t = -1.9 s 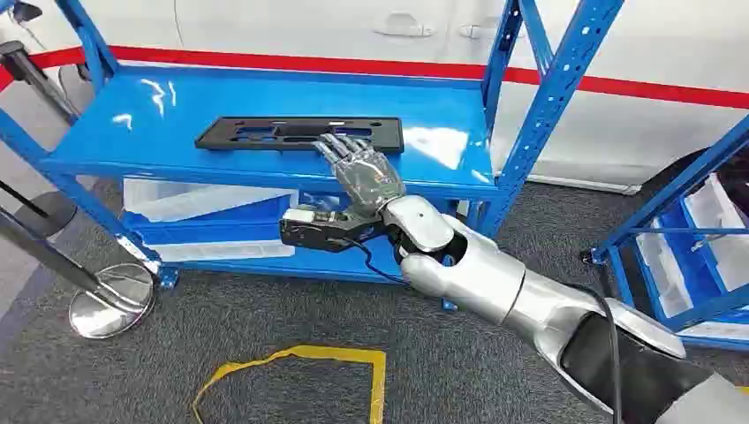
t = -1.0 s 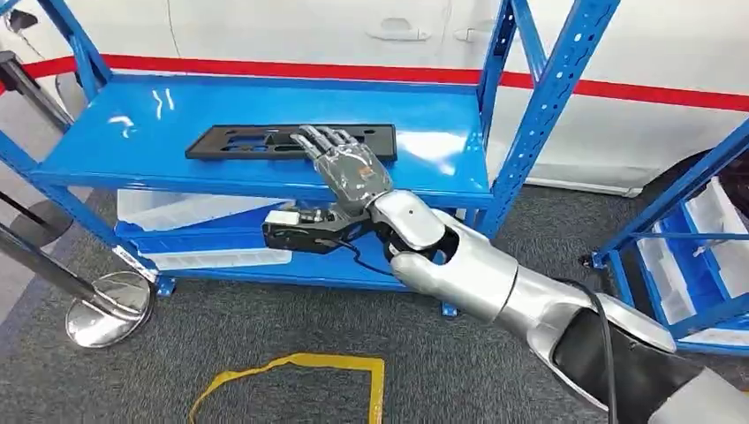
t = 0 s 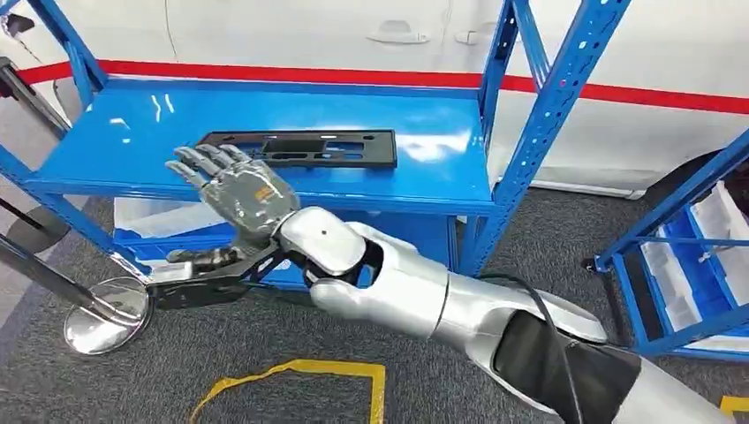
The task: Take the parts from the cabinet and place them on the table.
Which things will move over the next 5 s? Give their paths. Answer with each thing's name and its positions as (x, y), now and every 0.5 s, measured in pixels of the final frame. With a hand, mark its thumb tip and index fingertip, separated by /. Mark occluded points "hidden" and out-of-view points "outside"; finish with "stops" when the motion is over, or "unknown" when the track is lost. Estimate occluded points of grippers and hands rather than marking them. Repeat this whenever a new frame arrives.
black license plate holder: (293, 149) (303, 152) (293, 156) (306, 156) (304, 159) (296, 161) (286, 164) (288, 166) (293, 168) (292, 172) (287, 176)
five-fingered robot hand: (169, 257)/(167, 164) (66, 307)/(54, 200) (56, 327)/(52, 223) (90, 305)/(102, 212) (129, 273)/(139, 190) (170, 244)/(180, 170) (213, 225)/(227, 158) (252, 213)/(268, 155) (267, 211)/(282, 156) (271, 213)/(283, 160) (273, 219)/(282, 164)

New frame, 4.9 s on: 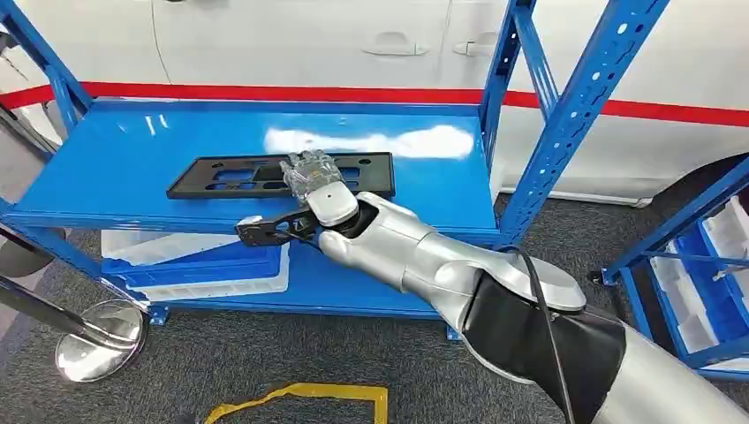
black license plate holder: (283, 176) (302, 176) (301, 180) (299, 183) (293, 183) (289, 185) (285, 188) (294, 190) (291, 193) (298, 194) (288, 197)
five-fingered robot hand: (272, 218)/(281, 163) (279, 221)/(288, 170) (283, 224)/(292, 174) (287, 226)/(295, 178) (287, 224)/(295, 177) (287, 224)/(295, 177) (287, 225)/(295, 178) (287, 226)/(294, 179) (287, 227)/(293, 180) (290, 229)/(295, 183) (295, 230)/(301, 184)

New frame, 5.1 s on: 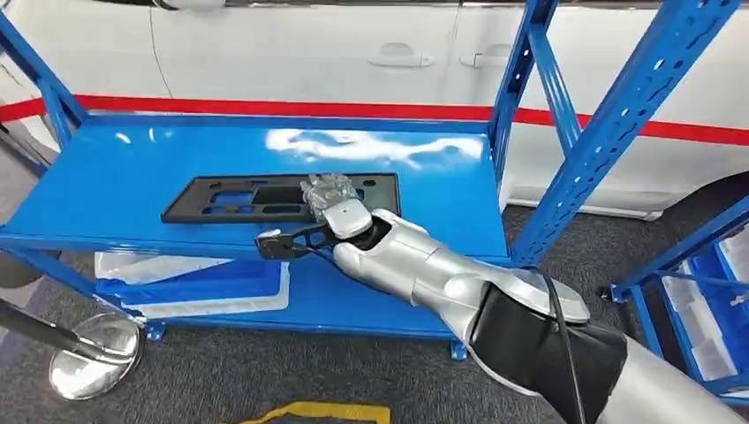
black license plate holder: (284, 198) (301, 197) (289, 201) (292, 202) (295, 204) (299, 207) (304, 212) (312, 222) (311, 223) (204, 159) (110, 125)
five-fingered robot hand: (296, 230)/(302, 184) (303, 233)/(307, 189) (313, 236)/(316, 192) (310, 235)/(312, 189) (312, 242)/(312, 198) (313, 250)/(312, 207) (315, 251)/(314, 212) (319, 242)/(318, 211) (317, 236)/(317, 206) (239, 184)/(226, 132) (142, 175)/(114, 105)

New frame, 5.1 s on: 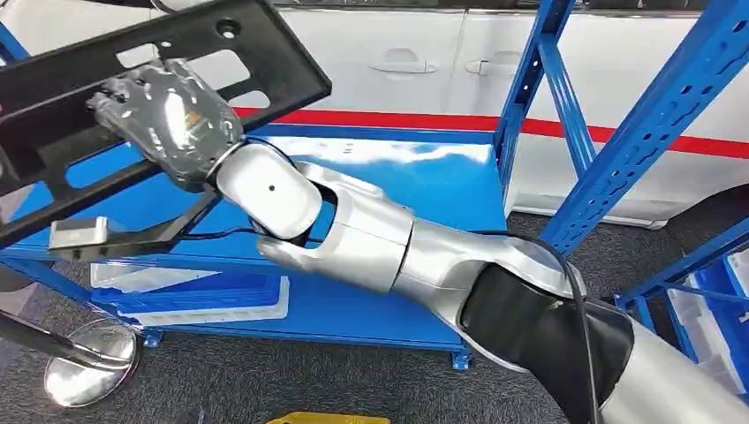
black license plate holder: (94, 121) (29, 141) (18, 158) (23, 164) (28, 169) (30, 173) (32, 177) stops
five-fingered robot hand: (123, 176)/(91, 103) (12, 240)/(0, 94) (0, 293)/(0, 135) (0, 293)/(0, 158) (4, 297)/(0, 179) (7, 300)/(0, 191) (10, 303)/(0, 201) (12, 305)/(0, 207) (12, 305)/(0, 210) stops

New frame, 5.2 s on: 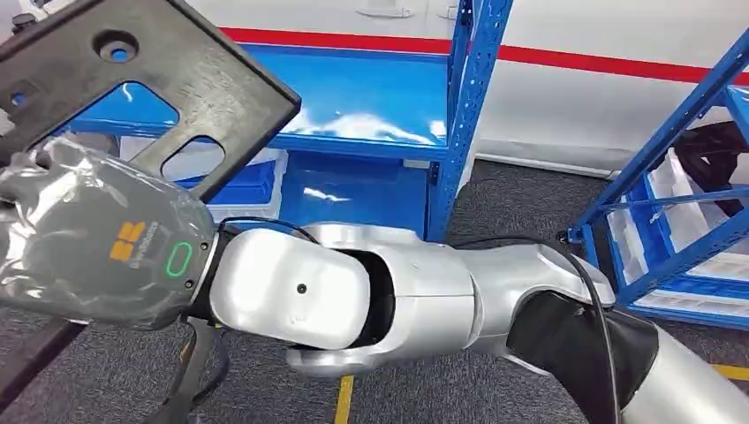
black license plate holder: (33, 182) (40, 176) (47, 174) (47, 176) (48, 176) (53, 178) (51, 183) (46, 191) (47, 201) (41, 204) (88, 152)
five-fingered robot hand: (12, 307)/(0, 213) (16, 304)/(0, 215) (21, 301)/(0, 217) (21, 301)/(0, 217) (23, 303)/(1, 223) (29, 307)/(5, 238) (29, 307)/(6, 240) (27, 310)/(5, 246) (24, 315)/(2, 254) (19, 315)/(1, 257) (83, 232)/(67, 174)

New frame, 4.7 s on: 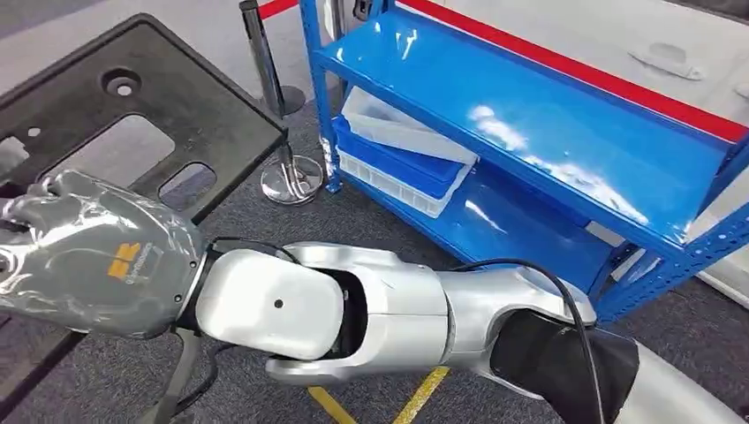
black license plate holder: (35, 205) (123, 117) (206, 42) (270, 19) (322, 0) (325, 1) (327, 2) (322, 2) (313, 1) (304, 0) (314, 0)
five-fingered robot hand: (14, 316)/(0, 258) (130, 176)/(112, 118) (222, 64)/(201, 6) outside outside outside outside outside outside outside outside

